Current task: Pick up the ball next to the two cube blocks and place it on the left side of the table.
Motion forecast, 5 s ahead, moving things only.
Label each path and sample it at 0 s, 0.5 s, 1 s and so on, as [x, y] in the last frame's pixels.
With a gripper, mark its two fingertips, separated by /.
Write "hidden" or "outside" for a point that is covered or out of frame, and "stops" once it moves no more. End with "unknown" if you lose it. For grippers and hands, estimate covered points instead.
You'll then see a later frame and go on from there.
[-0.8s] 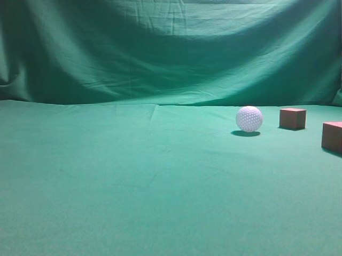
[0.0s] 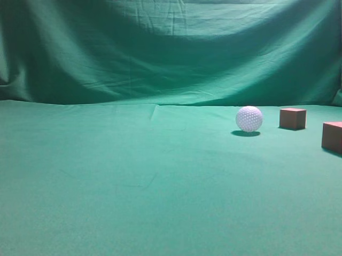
white golf ball: [249, 119] [249, 119] [249, 119] [249, 119] [246, 114] [240, 104] [235, 94] [89, 85] [16, 100] [8, 117] [7, 118]
robot's right gripper: outside outside outside outside [253, 72]/[287, 75] [235, 118]/[263, 119] [220, 95]/[236, 98] [61, 47]/[80, 54] outside/[15, 113] outside/[24, 115] outside

